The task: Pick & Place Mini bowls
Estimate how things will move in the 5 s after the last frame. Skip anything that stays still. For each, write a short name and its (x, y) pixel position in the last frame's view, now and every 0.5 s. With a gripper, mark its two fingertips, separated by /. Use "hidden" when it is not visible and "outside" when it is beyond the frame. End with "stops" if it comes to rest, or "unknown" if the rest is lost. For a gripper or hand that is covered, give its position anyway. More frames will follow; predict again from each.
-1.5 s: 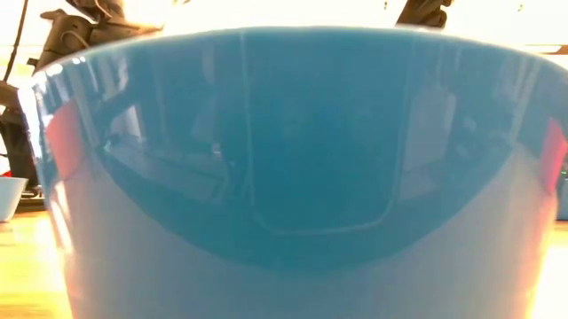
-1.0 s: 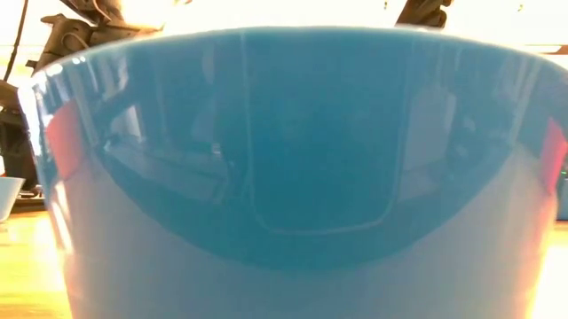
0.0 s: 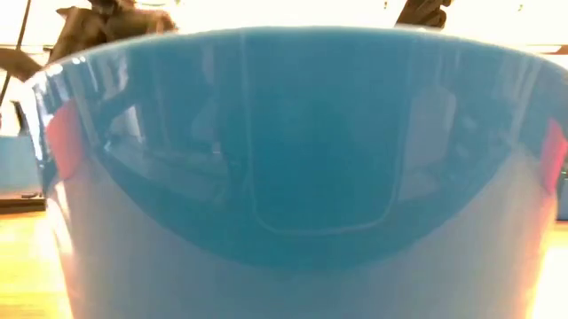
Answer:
left gripper: (41, 152)/(50, 154) (103, 135)/(111, 136) (166, 118)/(173, 118) (214, 114)/(221, 114) (229, 121)/(236, 121) (231, 124)/(238, 124) (231, 125)/(239, 125) stops
right gripper: (387, 37)/(398, 39) (385, 32)/(395, 34) (383, 27)/(392, 29) stops

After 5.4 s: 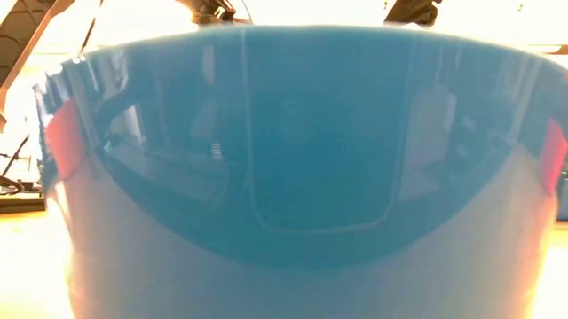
left gripper: (226, 126)/(246, 126) (222, 111)/(244, 111) (204, 69)/(221, 69) (188, 38)/(198, 37) (180, 31)/(190, 27) (170, 39)/(182, 36) (163, 48)/(177, 45) (170, 42)/(182, 36) (170, 36)/(183, 29) stops
right gripper: (382, 25)/(390, 27) (379, 21)/(388, 25) (376, 19)/(381, 24) (375, 19)/(380, 24) (375, 19)/(380, 24) (398, 45)/(414, 47) (427, 78)/(454, 78) (465, 116)/(491, 116) (503, 145)/(529, 145) (532, 168)/(556, 168) (542, 182)/(564, 182)

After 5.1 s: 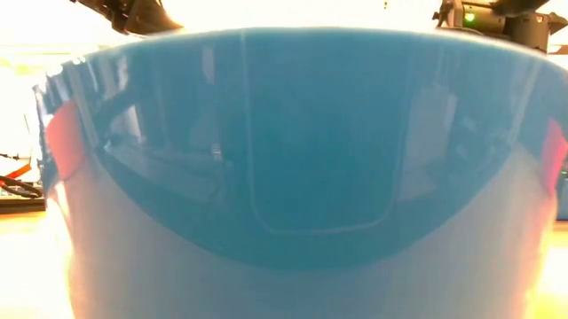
left gripper: (170, 35)/(185, 27) (170, 35)/(185, 27) (170, 35)/(185, 27) (170, 35)/(185, 27) (171, 35)/(185, 27) (179, 33)/(191, 26) (209, 25)/(216, 21) (241, 26)/(250, 23) (258, 34)/(268, 30) (275, 41)/(286, 38) (287, 54)/(298, 51)
right gripper: (543, 184)/(564, 184) (550, 189)/(565, 188) (551, 190)/(560, 189) (527, 175)/(536, 175) (493, 148)/(501, 148) (460, 118)/(469, 118) (429, 90)/(438, 90) (399, 80)/(408, 80) (377, 82)/(386, 82) (355, 84)/(364, 84) (346, 88)/(355, 88)

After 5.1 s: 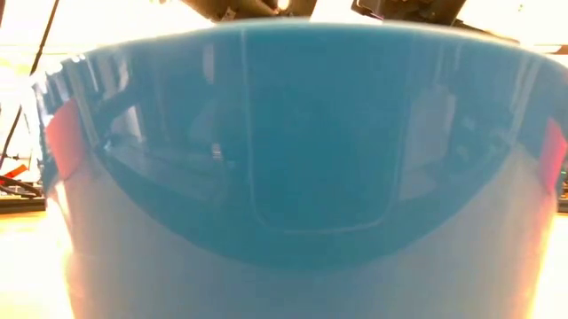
left gripper: (288, 58)/(299, 54) (293, 69)/(304, 66) (295, 75)/(305, 71) (295, 77)/(305, 73) (294, 78)/(305, 74) (293, 78)/(304, 74) (279, 73)/(289, 69) (244, 60)/(255, 56) (217, 56)/(228, 53) (204, 80)/(217, 78) (208, 104)/(220, 102)
right gripper: (346, 89)/(355, 89) (346, 90)/(355, 90) (346, 90)/(355, 90) (346, 90)/(356, 90) (346, 89)/(360, 89) (346, 82)/(366, 82) (380, 46)/(404, 48) outside outside outside outside

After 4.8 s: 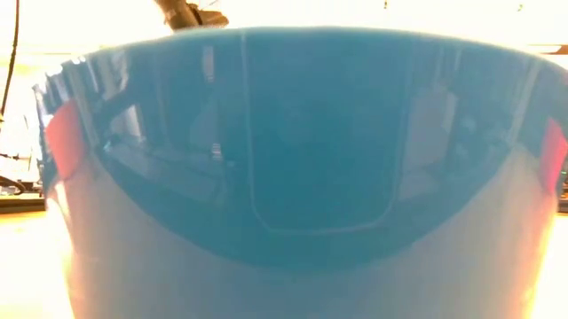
left gripper: (206, 97)/(218, 96) (211, 113)/(224, 112) (211, 113)/(224, 112) (209, 106)/(222, 105) (211, 112)/(223, 110) (212, 113)/(225, 112) (215, 108)/(228, 107) (215, 94)/(228, 93) (205, 48)/(215, 47) (185, 29)/(194, 26) (159, 36)/(171, 30)

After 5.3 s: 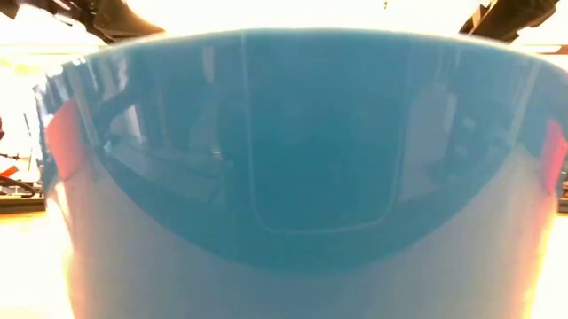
left gripper: (151, 39)/(165, 30) (115, 32)/(130, 26) (119, 43)/(130, 37) (110, 48)/(121, 43) (103, 53)/(114, 48) (103, 51)/(114, 46) (103, 51)/(114, 46) (103, 51)/(114, 46) (102, 55)/(113, 49) (99, 60)/(111, 54) (97, 65)/(109, 58)
right gripper: (451, 44)/(470, 53) (451, 53)/(470, 64) (461, 75)/(484, 82) (466, 117)/(489, 120) (470, 155)/(493, 155) (470, 177)/(493, 177) (470, 185)/(485, 185) (454, 174)/(465, 174) (424, 158)/(435, 158) (392, 147)/(402, 147) (359, 137)/(370, 137)

